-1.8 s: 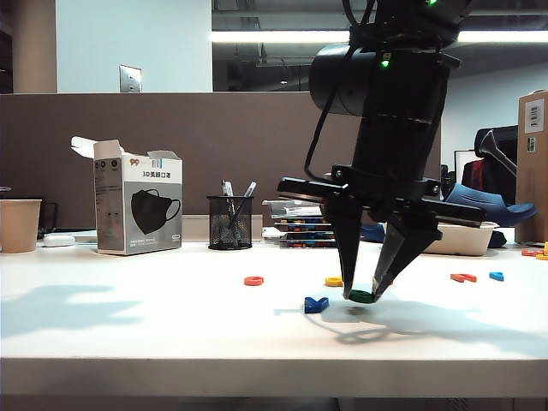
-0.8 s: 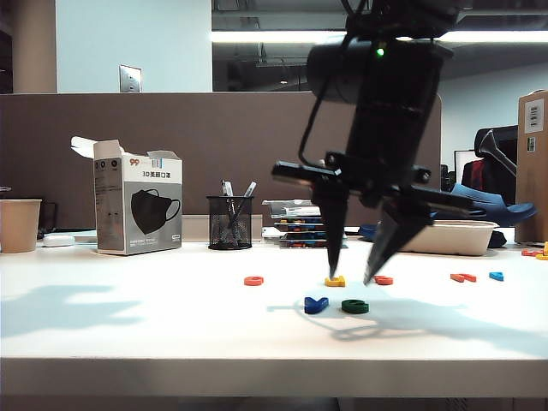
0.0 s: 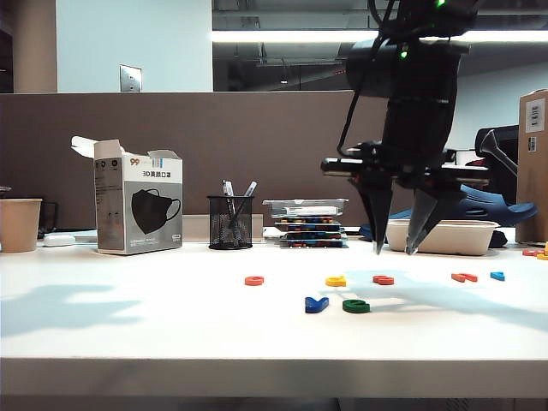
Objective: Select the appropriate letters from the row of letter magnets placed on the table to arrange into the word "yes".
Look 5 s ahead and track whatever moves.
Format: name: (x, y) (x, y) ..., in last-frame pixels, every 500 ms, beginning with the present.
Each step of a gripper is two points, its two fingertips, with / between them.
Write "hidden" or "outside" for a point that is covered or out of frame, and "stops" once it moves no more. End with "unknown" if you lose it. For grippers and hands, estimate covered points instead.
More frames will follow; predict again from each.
red letter s: (383, 280) (383, 280) (383, 280) (383, 280) (383, 280) (382, 280) (377, 269) (378, 242) (391, 207) (416, 191) (417, 251)
robot's right gripper: (377, 251)/(408, 252) (369, 275)/(403, 272) (362, 282)/(396, 280) (364, 284)/(394, 282) (368, 284)/(389, 283) (373, 283)/(386, 283) (372, 283)/(385, 282) (364, 250)/(377, 250) (378, 210)/(392, 211) (406, 186)/(422, 187) (404, 255)/(421, 257)

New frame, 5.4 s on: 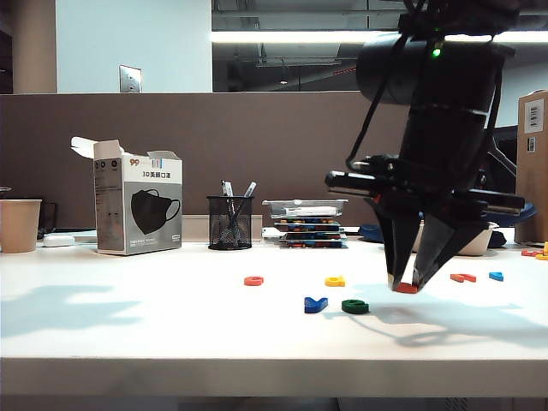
red letter s: (405, 288) (398, 299) (395, 307) (399, 307) stops
robot's right gripper: (394, 285)/(412, 287) (394, 305)/(411, 306) (383, 306)/(401, 308) (391, 307)/(410, 309) (389, 307)/(414, 309) (382, 305)/(420, 309) (381, 305)/(420, 309) (358, 258)/(394, 263) (352, 183)/(384, 186) (417, 67)/(437, 69) outside

